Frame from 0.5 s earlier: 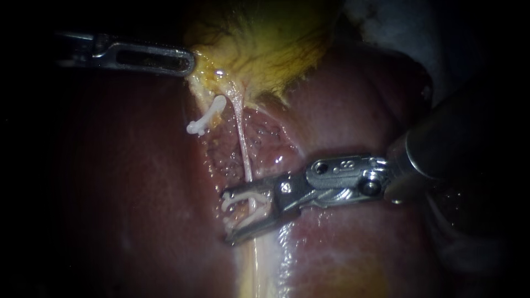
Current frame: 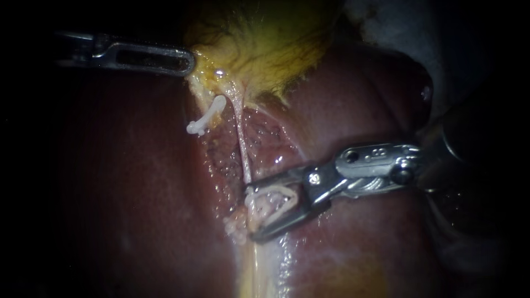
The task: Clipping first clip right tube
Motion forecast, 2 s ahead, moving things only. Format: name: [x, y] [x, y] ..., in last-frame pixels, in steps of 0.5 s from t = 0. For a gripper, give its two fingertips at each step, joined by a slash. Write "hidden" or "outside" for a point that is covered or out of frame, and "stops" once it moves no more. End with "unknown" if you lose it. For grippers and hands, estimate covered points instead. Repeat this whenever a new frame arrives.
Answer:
white surgical clip: [272, 206] [278, 187] [262, 191] [250, 208] [245, 214]
right gripper: [247, 188]/[252, 238] [254, 171]/[259, 217] [237, 183]/[246, 220] [221, 203]/[234, 240] [217, 212]/[231, 241]

